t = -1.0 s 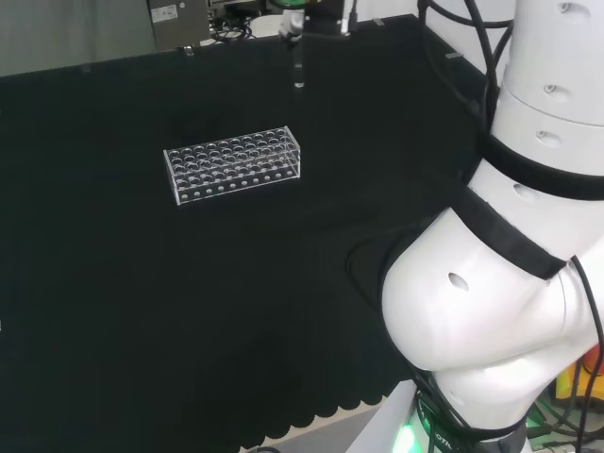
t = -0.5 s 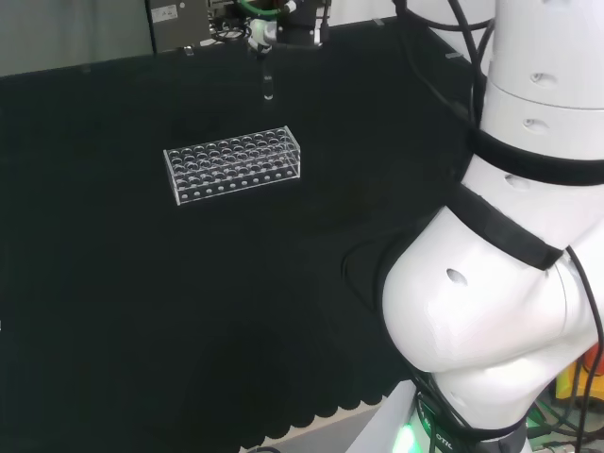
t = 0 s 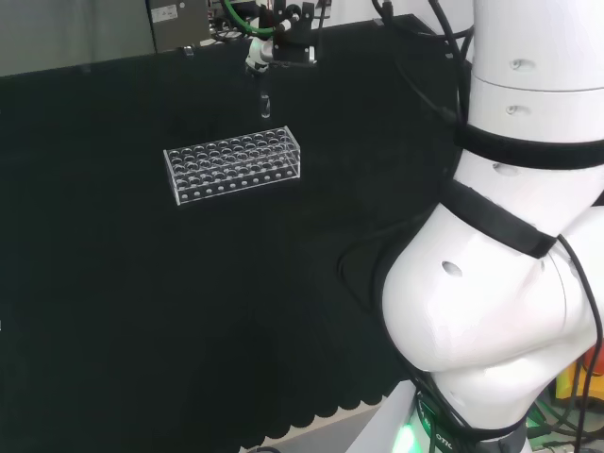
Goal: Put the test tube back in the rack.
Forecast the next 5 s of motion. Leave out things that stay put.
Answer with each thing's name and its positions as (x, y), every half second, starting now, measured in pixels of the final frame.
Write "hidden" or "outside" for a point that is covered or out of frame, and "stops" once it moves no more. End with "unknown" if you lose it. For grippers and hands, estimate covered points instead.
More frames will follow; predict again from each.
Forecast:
clear test tube: (264, 91) (267, 100) (272, 109) (269, 109) (266, 113) (268, 118) (270, 124) (270, 131) (270, 138) (270, 145) (269, 145)
robot's hand: (260, 67) (262, 77) (268, 87) (266, 88) (261, 90) (263, 94) (266, 99) (270, 101) (272, 112) (264, 126) (269, 126)

